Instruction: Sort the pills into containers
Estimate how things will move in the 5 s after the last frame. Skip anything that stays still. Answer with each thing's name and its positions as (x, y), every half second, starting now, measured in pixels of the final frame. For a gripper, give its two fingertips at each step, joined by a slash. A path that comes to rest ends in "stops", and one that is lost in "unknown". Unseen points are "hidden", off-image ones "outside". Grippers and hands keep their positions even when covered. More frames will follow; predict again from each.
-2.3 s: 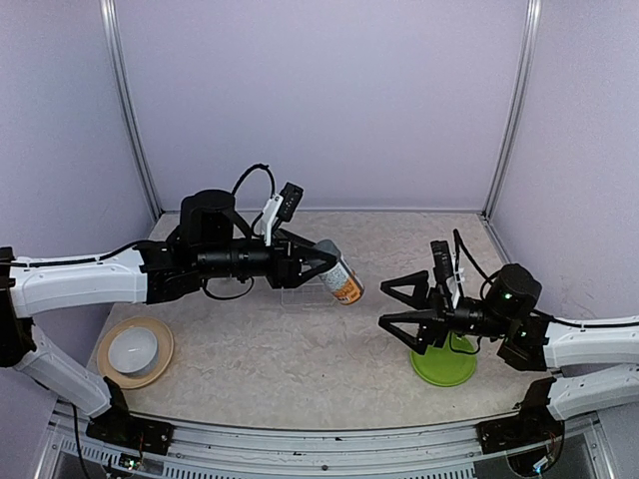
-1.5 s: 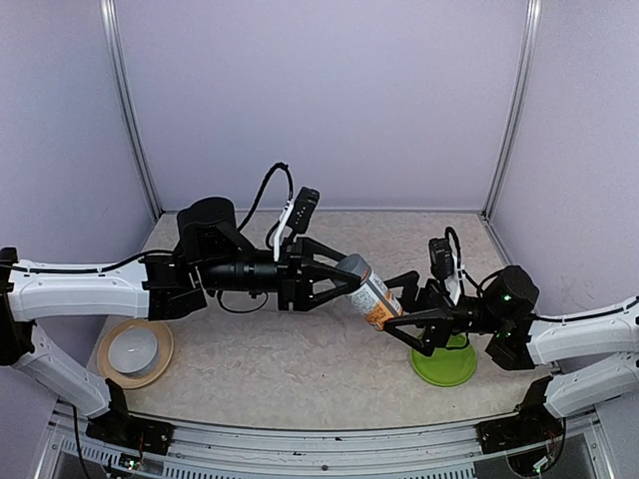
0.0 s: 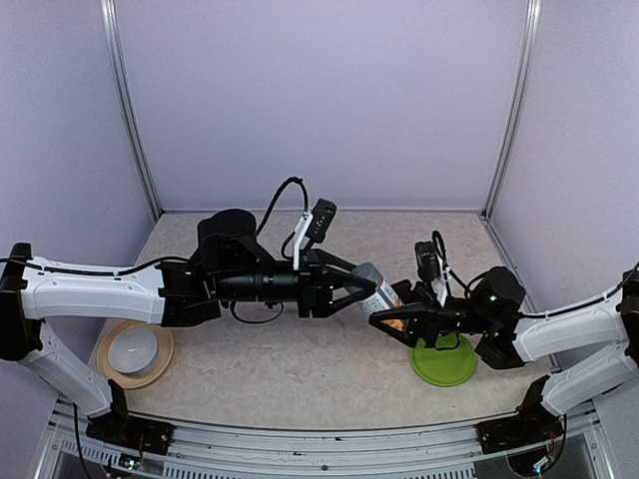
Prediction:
pill bottle with orange and white label: (383, 301) (385, 301) (386, 303) (391, 303) (394, 304) (392, 307) (390, 307) (391, 307) (393, 306) (400, 308) (390, 319)
grey bottle cap: (364, 277) (364, 278) (368, 283) (373, 283) (376, 283) (374, 287) (372, 288) (373, 288) (376, 286) (382, 289) (369, 303)
clear plastic pill organizer: (307, 283) (307, 283) (307, 283) (307, 283) (307, 283) (309, 283) (322, 281) (330, 280) stops
robot's left gripper: (364, 274)/(373, 287) (358, 271)/(376, 281) (317, 247)/(344, 254) (272, 280)/(304, 277) (273, 297)/(306, 294) (283, 296)/(314, 294) (300, 308)/(330, 306) (323, 311)/(353, 311) (326, 306)/(356, 308) (307, 248)/(332, 264) (329, 264)/(333, 310)
robot's right gripper: (370, 319)/(363, 302) (371, 317)/(370, 297) (376, 322)/(372, 300) (382, 322)/(379, 300) (383, 322)/(380, 300) (381, 324)/(379, 303) (379, 325)/(377, 305) (379, 325)/(377, 305) (383, 324)/(380, 303) (391, 327)/(387, 304) (382, 341)/(373, 318)

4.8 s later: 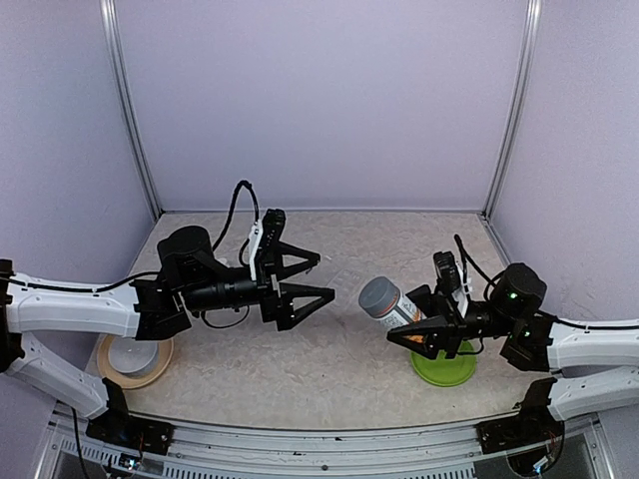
pill bottle with orange and white label: (397, 313) (381, 324) (373, 321) (373, 316) (381, 308) (383, 311) (378, 322) (379, 322) (381, 316) stops
grey bottle cap: (378, 296) (360, 310) (352, 305) (353, 299) (362, 289) (363, 293) (356, 308) (357, 308) (359, 301) stops
robot's left gripper: (319, 258)/(333, 294) (352, 269)/(350, 322) (363, 291)/(356, 348) (361, 286)/(359, 341) (357, 288)/(355, 343) (348, 283)/(352, 335) (359, 284)/(359, 325) (360, 295)/(359, 321) (360, 288)/(365, 308) (356, 291)/(366, 303) (354, 293)/(366, 301)
robot's right gripper: (389, 335)/(382, 312) (372, 349)/(361, 327) (363, 343)/(356, 322) (366, 333)/(362, 312) (373, 326)/(370, 305) (375, 328)/(371, 306) (371, 345)/(364, 323) (371, 345)/(364, 323) (370, 337)/(368, 315) (371, 335)/(373, 311) (370, 334)/(374, 309)

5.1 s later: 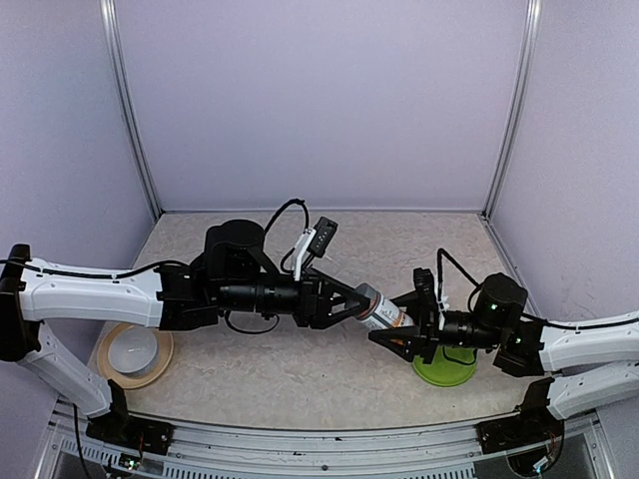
pill bottle with orange and white label: (384, 315) (387, 326) (381, 334) (375, 339) (373, 340) (373, 331) (388, 301) (392, 306) (391, 304) (397, 299) (398, 298)
grey bottle cap: (362, 300) (365, 312) (359, 323) (351, 329) (349, 330) (350, 319) (364, 284) (360, 285) (347, 269) (298, 281) (270, 294)
robot's left gripper: (353, 291)/(367, 300) (337, 258)/(349, 293) (343, 293)/(332, 352) (354, 304)/(341, 358) (357, 312)/(346, 356) (356, 309)/(351, 342) (363, 280)/(375, 292) (358, 292)/(373, 297) (343, 271)/(358, 273) (281, 278)/(300, 279) (261, 291)/(281, 292)
robot's right gripper: (371, 334)/(374, 309) (375, 347)/(374, 323) (376, 358)/(365, 335) (371, 365)/(357, 343) (369, 365)/(355, 343) (367, 359)/(356, 336) (371, 320)/(376, 294) (373, 326)/(382, 300) (374, 320)/(385, 295) (381, 315)/(391, 289) (381, 315)/(392, 290)

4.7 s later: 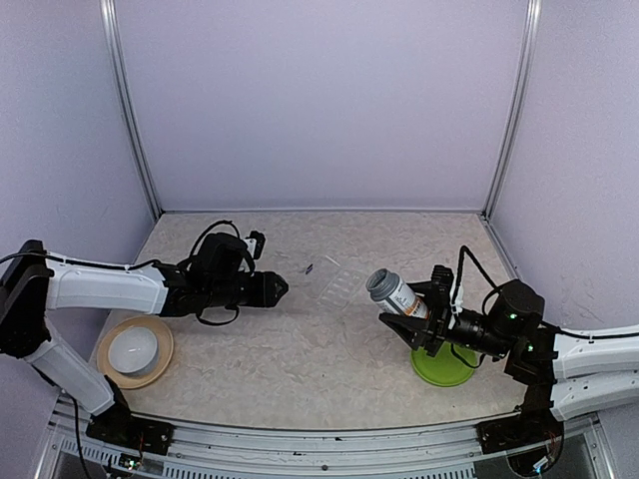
grey bottle cap: (277, 287) (266, 298) (259, 302) stops
clear plastic pill organizer: (330, 280) (330, 280) (330, 280) (330, 280) (330, 280) (330, 280) (330, 280) (331, 280) (335, 282) (342, 285) (351, 287)
robot's left gripper: (266, 287)/(285, 287) (256, 295)/(275, 297) (247, 301)/(266, 303) (246, 303)/(265, 305) (240, 298)/(268, 301) (249, 272)/(281, 273) (288, 269)/(316, 272) (295, 276)/(321, 278) (307, 279)/(326, 280) (319, 297)/(336, 299) (333, 300)/(350, 302)

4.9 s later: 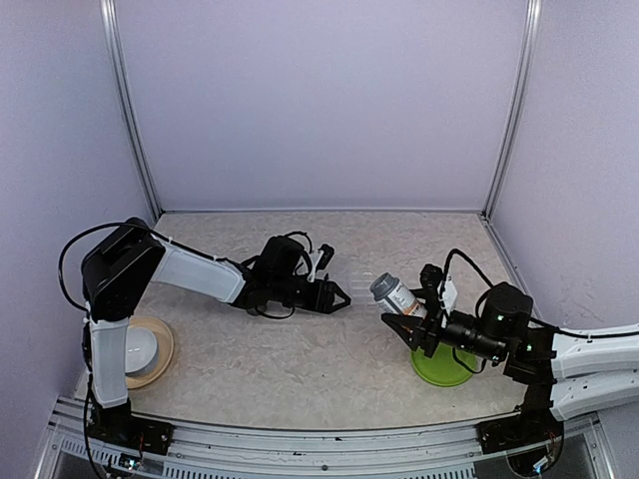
robot's left gripper: (332, 300)/(349, 302) (323, 298)/(348, 302) (310, 282)/(339, 287) (282, 287)/(312, 299) (279, 285)/(307, 302) (273, 289)/(299, 307) stops
robot's right gripper: (384, 314)/(398, 295) (393, 308)/(408, 293) (395, 317)/(411, 303) (391, 316)/(406, 304) (388, 317)/(404, 306) stops

